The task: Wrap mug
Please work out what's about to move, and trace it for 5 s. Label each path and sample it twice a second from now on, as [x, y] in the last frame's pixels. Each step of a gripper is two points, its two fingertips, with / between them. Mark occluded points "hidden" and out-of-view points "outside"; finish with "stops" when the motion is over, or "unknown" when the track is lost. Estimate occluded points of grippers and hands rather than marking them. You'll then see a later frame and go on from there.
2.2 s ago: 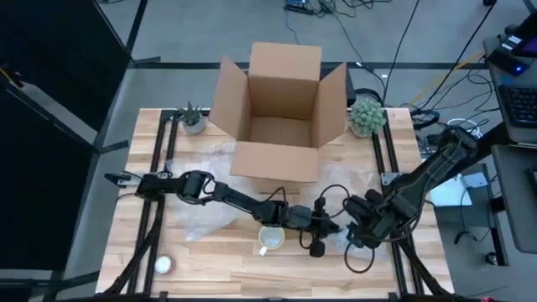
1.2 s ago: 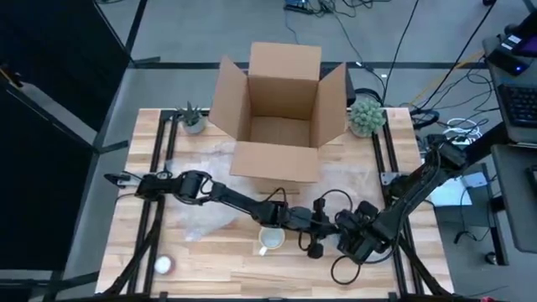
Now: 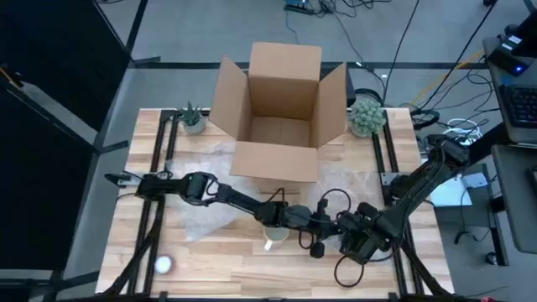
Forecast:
right gripper: [341, 237]/[342, 240] [345, 235]/[347, 237] [351, 232]/[352, 235] [346, 227]/[347, 230] [357, 219]/[359, 221] [359, 234]/[362, 237] [343, 239]/[345, 242] stops

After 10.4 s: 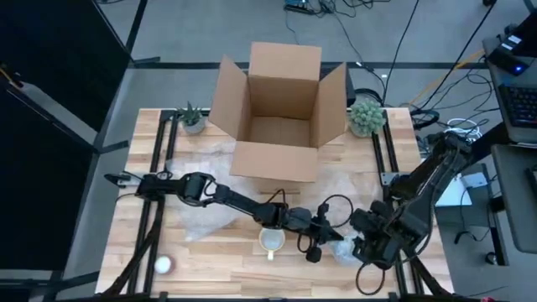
left gripper: [344, 240]/[344, 237] [344, 240]/[344, 237] [344, 239]/[344, 237] [346, 242]/[346, 240] [342, 244]/[342, 241] [335, 243]/[335, 241] [332, 243]/[332, 240] [331, 242]/[331, 239] stops
right gripper: [352, 240]/[354, 243] [349, 230]/[352, 233] [351, 235]/[353, 243] [352, 239]/[355, 251] [352, 241]/[355, 253] [352, 242]/[355, 253] [348, 246]/[351, 254] [344, 247]/[347, 252] [345, 244]/[347, 248] [346, 241]/[347, 245] [344, 234]/[346, 237]

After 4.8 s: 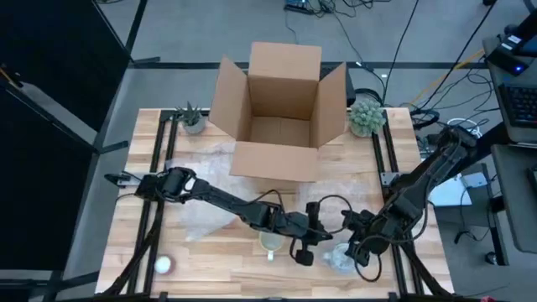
clear bubble wrap sheet: [338, 225] [338, 225] [338, 226] [338, 226] [340, 229] [340, 238] [339, 247] [339, 253] [341, 254] stops
left gripper: [333, 238]/[333, 236] [333, 239]/[333, 236] [333, 239]/[333, 236] [333, 239]/[333, 237] [330, 239]/[330, 237] [322, 230]/[322, 227] [322, 218]/[322, 215] [325, 213]/[325, 210] [326, 221]/[326, 218] [329, 236]/[329, 233] [332, 250]/[332, 248]
right gripper: [346, 240]/[347, 243] [342, 224]/[343, 227] [337, 208]/[339, 211] [333, 192]/[335, 195] [334, 203]/[336, 206] [341, 217]/[342, 219] [346, 242]/[348, 245] [346, 259]/[348, 262] [347, 264]/[349, 267] [352, 266]/[353, 270] [356, 268]/[357, 272]

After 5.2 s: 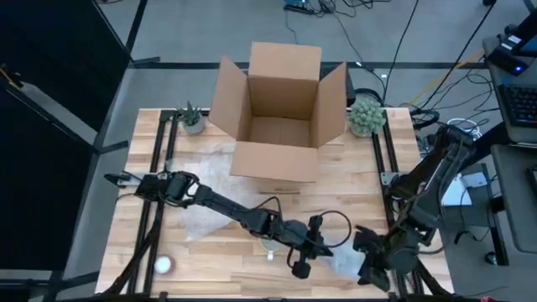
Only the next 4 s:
clear bubble wrap sheet: [346, 254] [347, 254] [345, 256] [344, 257] [343, 258] [347, 258] [347, 262] [346, 267] [345, 272]
right gripper: [357, 269]/[359, 273] [353, 240]/[356, 249] [343, 244]/[346, 255] [337, 250]/[340, 259] [332, 254]/[335, 260] [333, 254]/[336, 260] [347, 255]/[349, 258] [356, 266]/[358, 270] [363, 275]/[365, 279]

